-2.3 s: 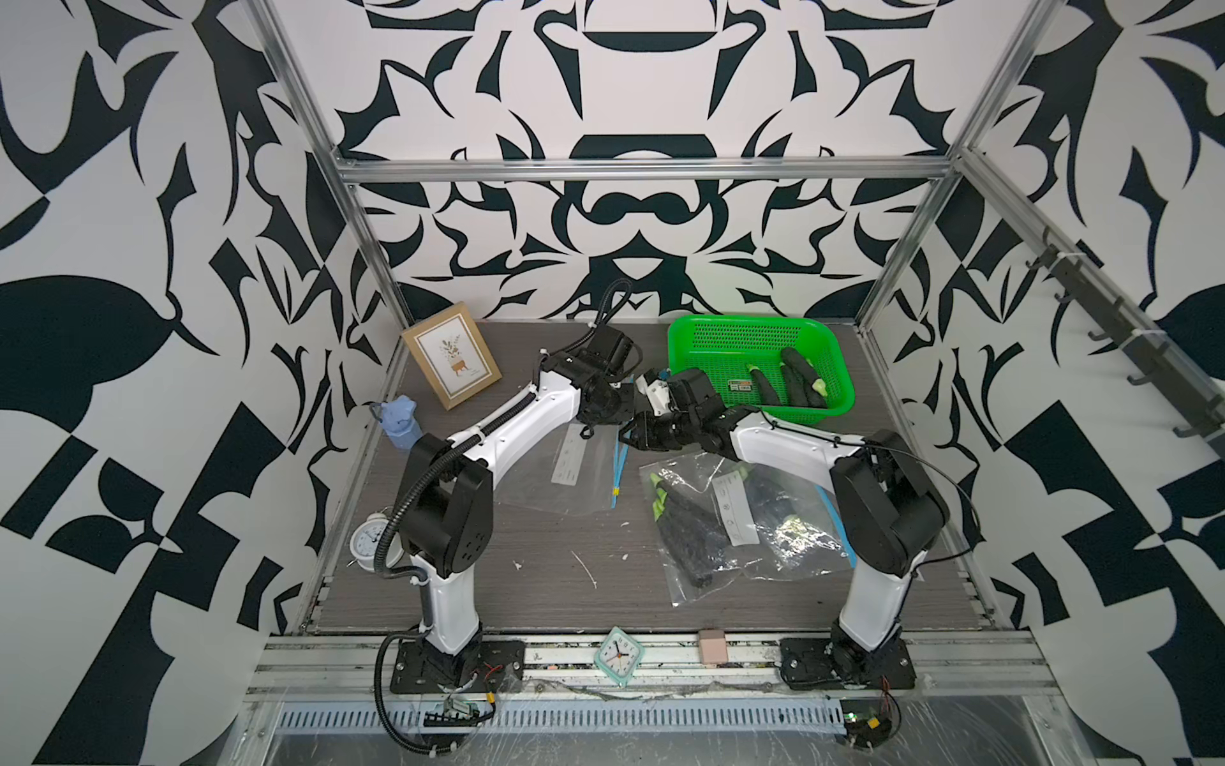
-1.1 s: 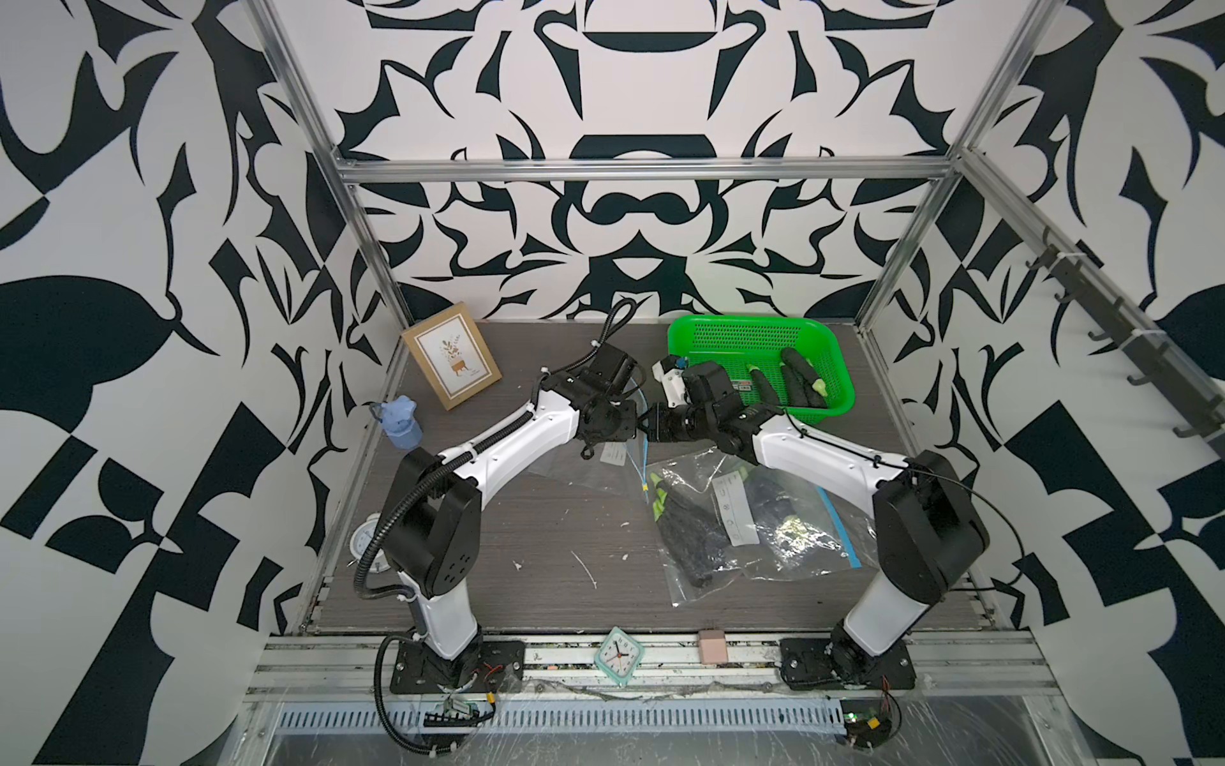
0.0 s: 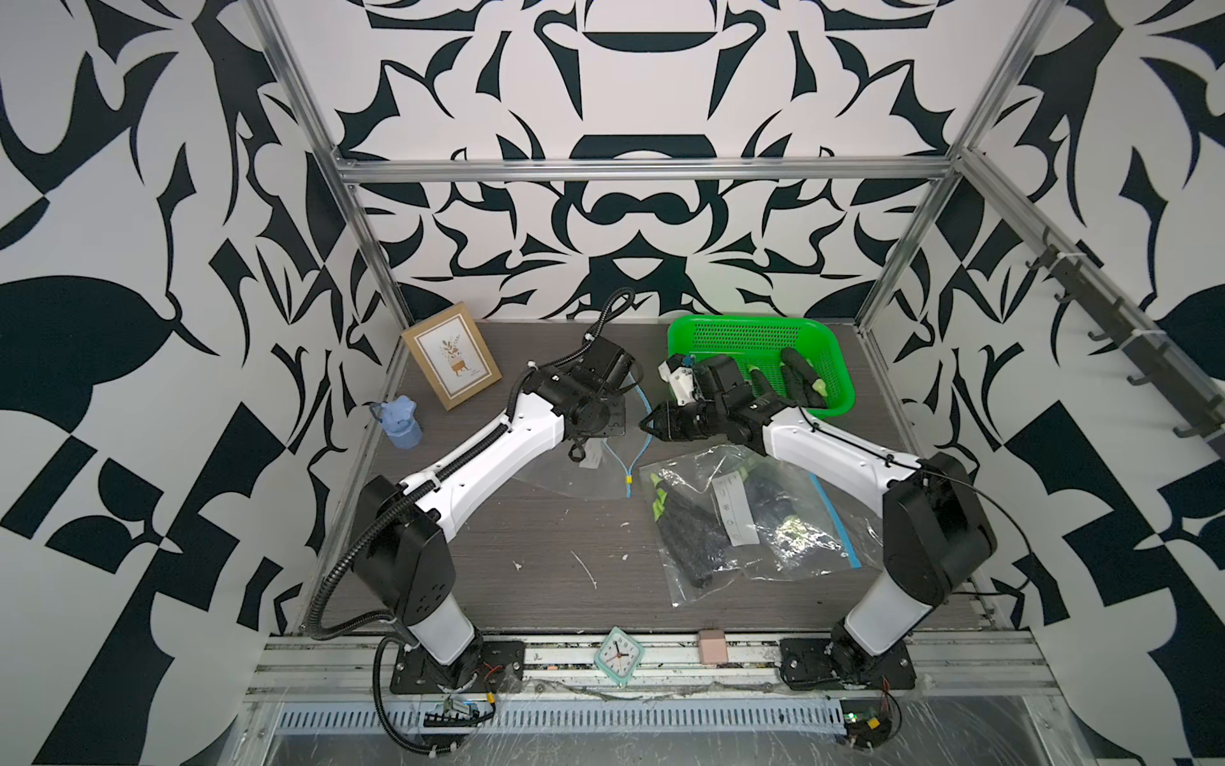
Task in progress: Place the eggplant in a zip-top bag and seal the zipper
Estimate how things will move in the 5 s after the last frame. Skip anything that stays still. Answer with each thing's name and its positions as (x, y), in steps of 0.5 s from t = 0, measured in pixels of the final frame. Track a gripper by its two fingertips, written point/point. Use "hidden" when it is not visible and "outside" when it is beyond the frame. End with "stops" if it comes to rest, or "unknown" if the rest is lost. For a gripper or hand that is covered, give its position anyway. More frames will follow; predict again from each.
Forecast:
dark eggplant with green stem: (802, 370) (802, 370) (802, 370) (802, 370) (802, 370) (797, 370) (787, 374) (789, 375) (790, 374) (764, 377) (698, 436)
dark eggplant with green stem: (764, 387) (764, 387) (764, 387) (764, 387) (763, 387) (758, 387) (733, 387) stops
dark eggplant with green stem: (794, 387) (794, 387) (794, 387) (794, 387) (792, 387) (784, 385) (764, 385) (769, 385) (769, 385) (769, 385) hidden
left gripper: (622, 417)/(624, 421) (629, 415)/(631, 419) (637, 415)/(639, 418) (642, 416)/(644, 419) (643, 416)/(645, 419) (643, 416)/(645, 419) (643, 416)/(645, 419) (643, 416)/(645, 419) (643, 415)/(645, 419) (643, 411)/(645, 415) (645, 404)/(647, 408)
right gripper: (641, 423)/(643, 427) (712, 376)/(718, 389) (761, 356)/(772, 375) (779, 358)/(793, 380) (783, 361)/(798, 381) (783, 364)/(800, 378) (781, 365)/(798, 374) (781, 374)/(798, 381) (782, 377)/(797, 384) (758, 383)/(769, 396) (694, 444)/(709, 457)

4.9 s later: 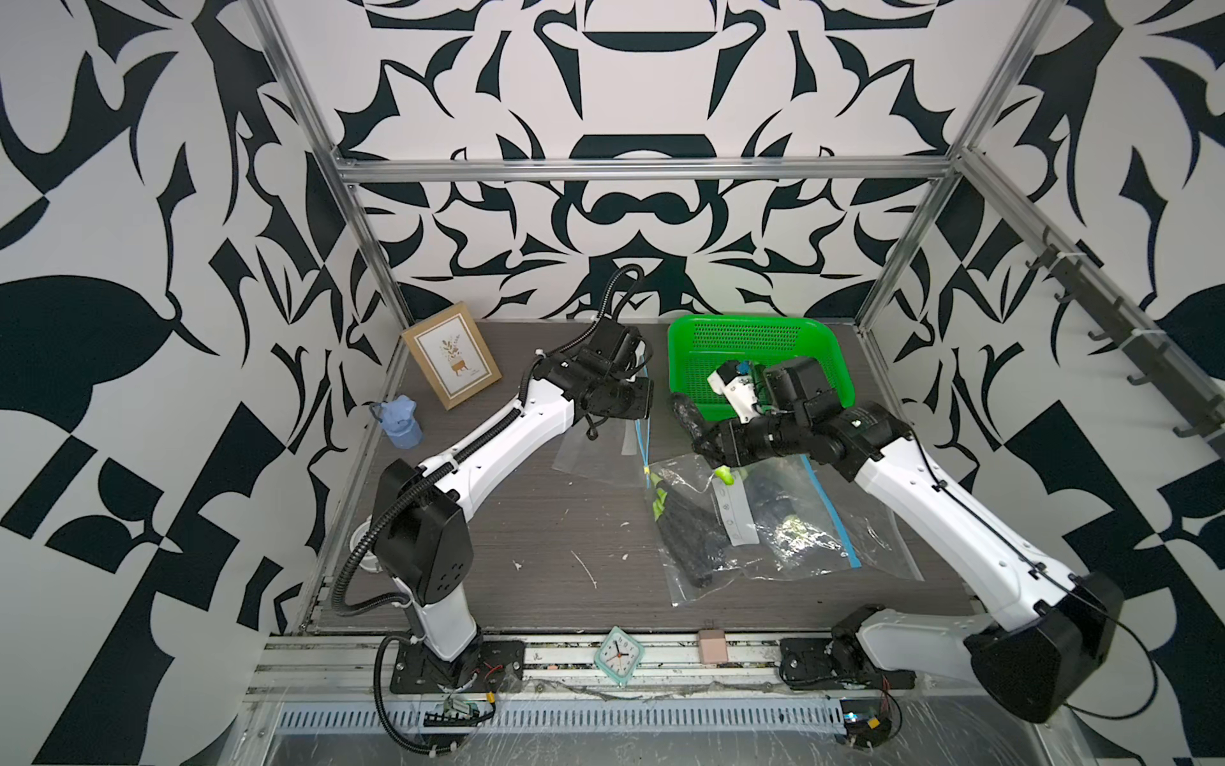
clear zip-top bag with blue zipper: (599, 433) (598, 433) (598, 434) (602, 437) (605, 440) (608, 446) (605, 446) (605, 446) (601, 442) (599, 440) (618, 454)
dark eggplant with green stem: (701, 435) (684, 442) (673, 442) (672, 431) (670, 419) (673, 428) (687, 446) (666, 457) (662, 449) (670, 439) (670, 425)
right gripper: (697, 442)/(712, 456) (676, 452)/(692, 462) (663, 451)/(678, 460) (660, 433)/(673, 445) (656, 416)/(668, 431) (660, 425)/(673, 438) (681, 452)/(697, 463) (662, 463)/(677, 471) (656, 454)/(671, 462) (662, 440)/(676, 448) (664, 419)/(676, 427)

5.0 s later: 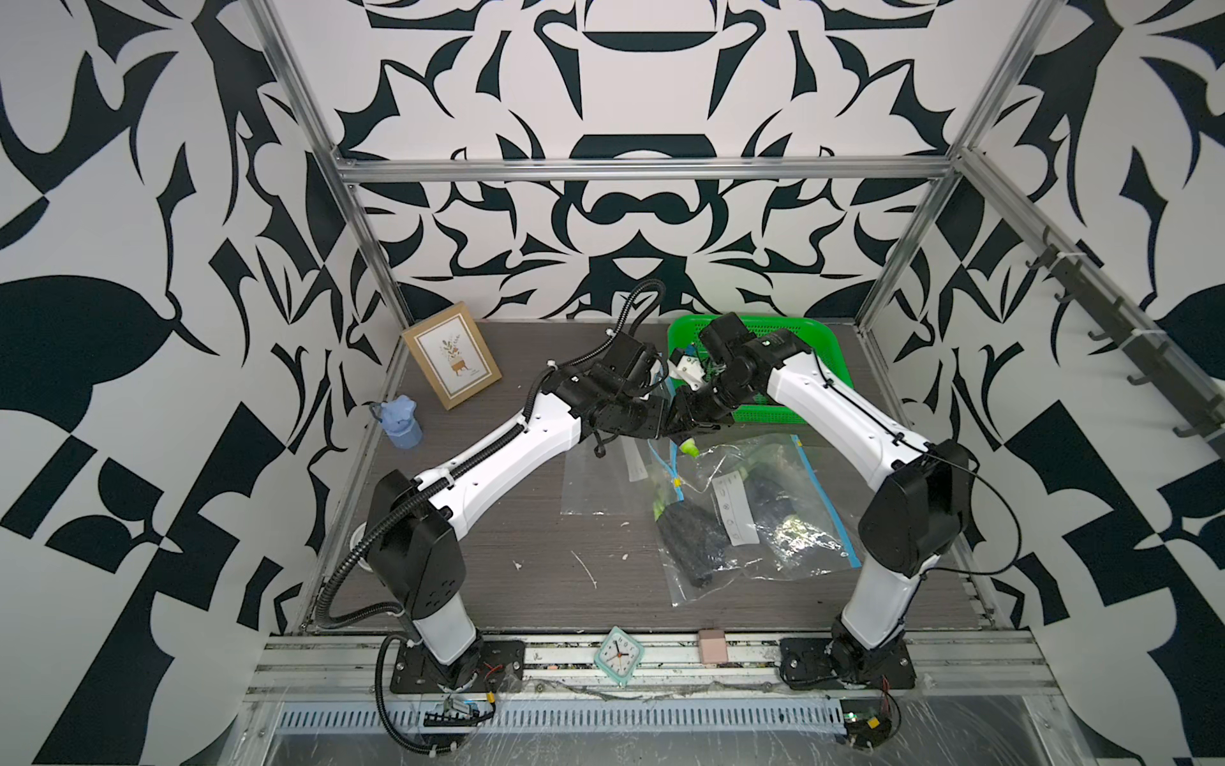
clear zip-top bag with blue zipper: (618, 454) (622, 447) (601, 430) (585, 423) (582, 433) (580, 442) (584, 441) (590, 439) (593, 435) stops
dark eggplant with green stem: (670, 425) (650, 425) (613, 440) (587, 454) (582, 463) (576, 473) (578, 469) (582, 463) stops
dark eggplant with green stem: hidden hidden hidden (736, 386) (738, 383) (741, 381) (742, 364) (731, 354) (660, 349) (637, 343) (628, 351)
left gripper: (660, 419)/(662, 423) (655, 416)/(657, 420) (624, 400)/(626, 404) (602, 391)/(604, 394) (600, 395)/(602, 399) (597, 400)/(599, 404) (602, 398)/(604, 402) (609, 393)/(611, 396) (616, 387)/(618, 391) stops
right gripper: (664, 419)/(676, 427) (659, 402)/(669, 419) (695, 380)/(705, 395) (722, 369)/(734, 380) (727, 377)/(742, 384) (733, 385)/(750, 387) (735, 362)/(749, 369) (723, 350)/(735, 360) (655, 352)/(664, 368) (632, 345)/(641, 358) (622, 356)/(632, 370)

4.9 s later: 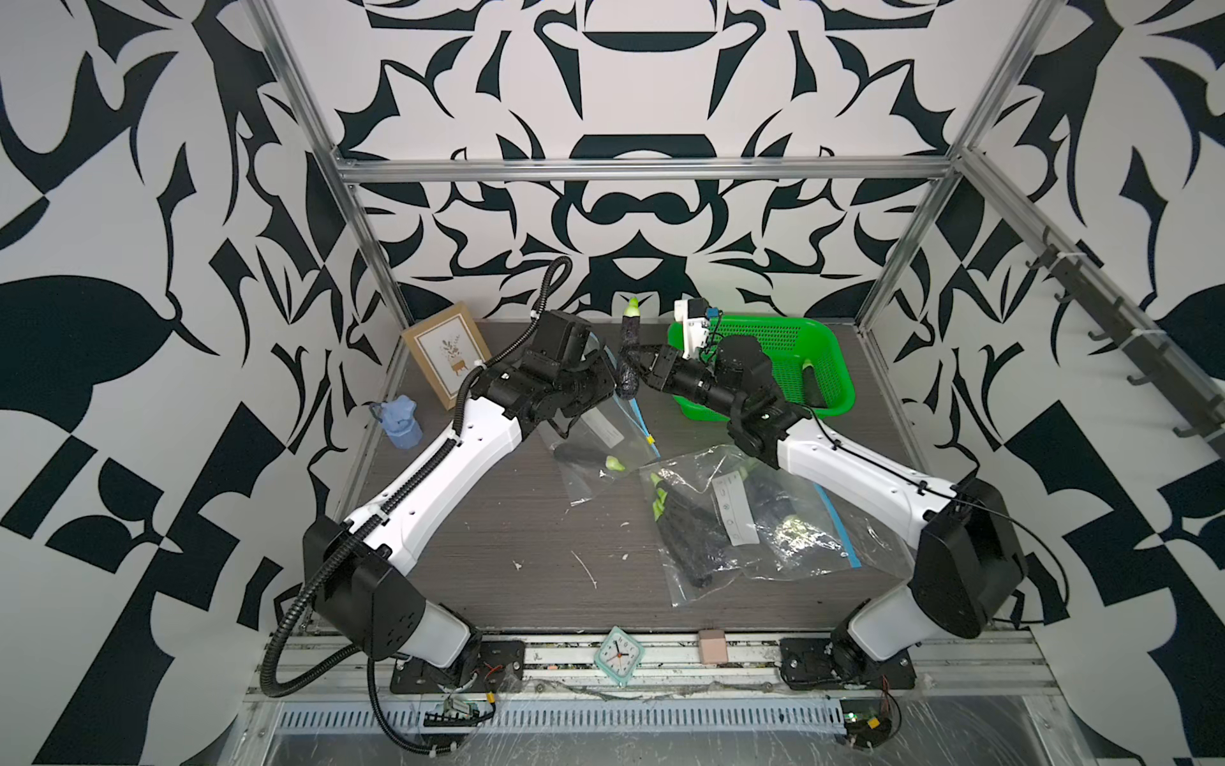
dark eggplant with green stem: (628, 349) (626, 359) (628, 366) (624, 371) (620, 376) (616, 381) (606, 406) (576, 423) (574, 439) (581, 448) (580, 448)
left gripper: (614, 381)/(616, 385) (614, 380)/(616, 384) (612, 377)/(614, 381) (609, 378)/(611, 382) (605, 379)/(607, 382) (601, 379)/(603, 383) (595, 377)/(596, 381) (587, 367)/(589, 371) (596, 383)/(598, 387) (611, 396)/(612, 400) (614, 394)/(616, 398)
right gripper: (622, 352)/(632, 366) (621, 372)/(632, 385) (622, 385)/(632, 398) (625, 388)/(635, 404) (628, 391)/(639, 410) (632, 394)/(643, 416) (637, 386)/(651, 407) (690, 360)/(703, 379) (743, 361)/(758, 374) (756, 375)/(775, 383) (761, 380)/(778, 386)

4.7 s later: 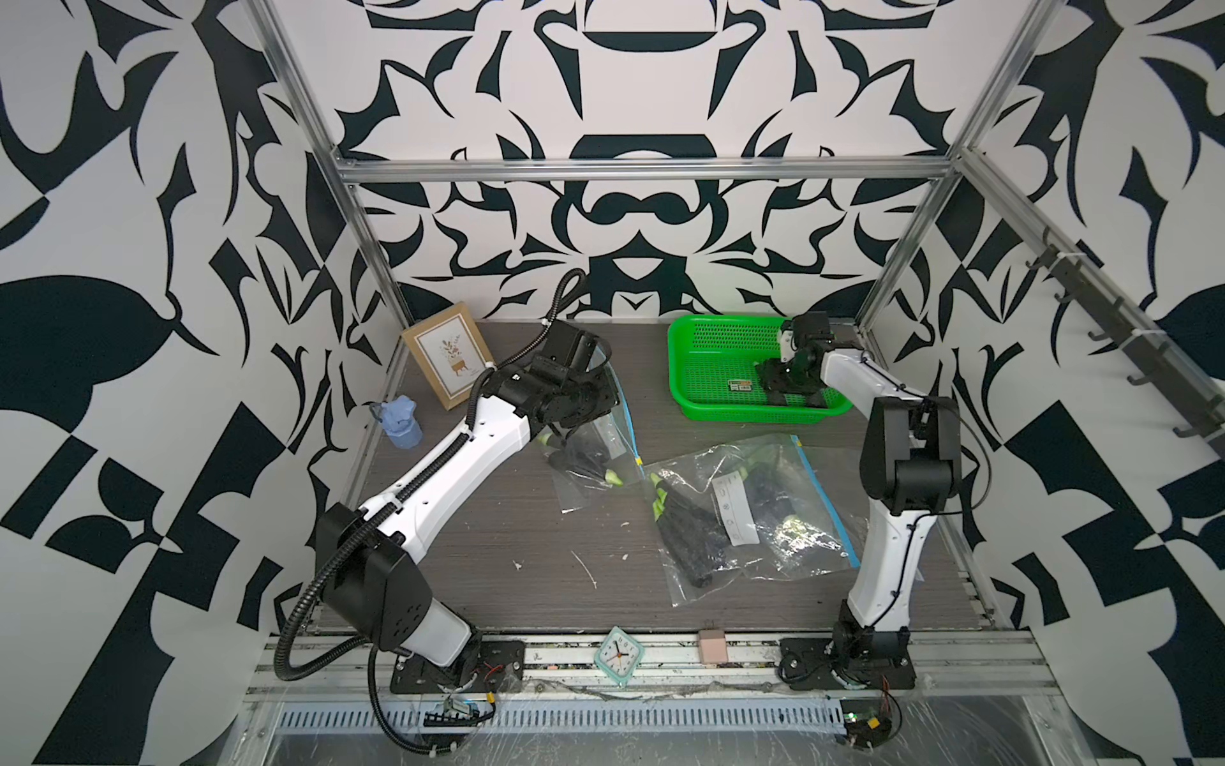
clear zip-top bag with blue zipper: (591, 440) (591, 440) (591, 440) (594, 440) (599, 440) (613, 443) (628, 446) (634, 446) (630, 443) (614, 435) (574, 440)
dark eggplant with green stem: (584, 467) (584, 467) (584, 467) (585, 467) (586, 465) (595, 471) (607, 474) (611, 478) (609, 475) (605, 467) (580, 460)
dark eggplant with green stem: (580, 448) (580, 448) (580, 448) (581, 448) (582, 448) (594, 454) (609, 461) (614, 464) (611, 462) (601, 454) (565, 448)
dark eggplant with green stem: (769, 385) (771, 383) (770, 360) (733, 382) (672, 437) (677, 432) (681, 416) (670, 415) (637, 440) (611, 440) (559, 439)
left gripper: (614, 394)/(616, 398) (614, 394)/(616, 398) (614, 394)/(616, 398) (619, 394)/(621, 398) (626, 393)/(628, 396) (641, 399)/(643, 403) (655, 407)/(657, 411) (663, 408)/(665, 412) (653, 404)/(655, 407) (626, 393)/(628, 396) (565, 396)/(567, 400)
right gripper: (758, 377)/(777, 385) (763, 382)/(779, 387) (762, 360)/(776, 368) (727, 382)/(741, 388) (668, 439)/(683, 437) (669, 430)/(685, 428) (673, 414)/(689, 410) (674, 395)/(688, 386) (700, 382)/(712, 374) (769, 354)/(783, 366) (787, 372)/(804, 381)

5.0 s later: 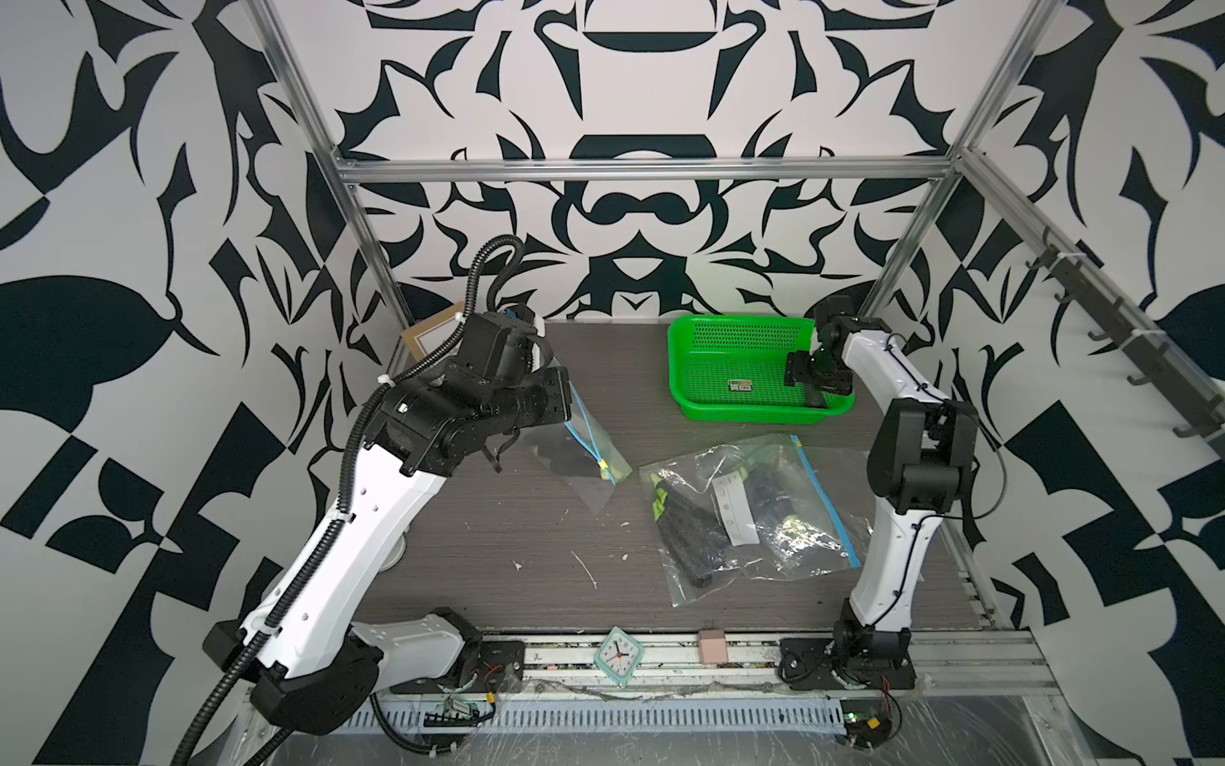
clear zip-top bag with blue zipper: (574, 440) (563, 450) (602, 439) (612, 440) (618, 435) (628, 440) (635, 444) (639, 446) (644, 448) (654, 454) (660, 457)
dark eggplant with green stem: (580, 460) (570, 469) (608, 466) (614, 465) (620, 465) (621, 469) (622, 472) (621, 473) (620, 475) (623, 480) (627, 484)
dark eggplant with green stem: (565, 448) (553, 452) (600, 448) (605, 452) (608, 450) (615, 454) (619, 457) (619, 459) (620, 461) (628, 466) (633, 469)
dark eggplant with green stem: (559, 439) (549, 435) (596, 431) (601, 436) (606, 435) (619, 439) (625, 442) (627, 445) (629, 448) (639, 454) (644, 457)
dark eggplant with green stem: (812, 387) (814, 387) (810, 385) (806, 383) (802, 365) (747, 391) (721, 408) (716, 417) (711, 427) (715, 421) (717, 418)
left gripper: (565, 396)/(567, 400) (582, 381)/(584, 385) (594, 383)/(596, 387) (606, 383)/(608, 387) (621, 385)/(623, 389) (648, 389)/(649, 393) (663, 394)/(664, 397) (669, 398)/(671, 402) (676, 403)/(678, 407) (693, 415)/(695, 419) (695, 417)/(697, 421)
right gripper: (787, 372)/(804, 381) (792, 375)/(812, 385) (794, 386)/(813, 392) (794, 387)/(812, 391) (791, 371)/(808, 376) (738, 403)/(755, 402) (713, 422)/(730, 417) (707, 430)/(724, 423) (702, 437)/(719, 430) (704, 428)/(721, 422) (706, 421)/(723, 416)

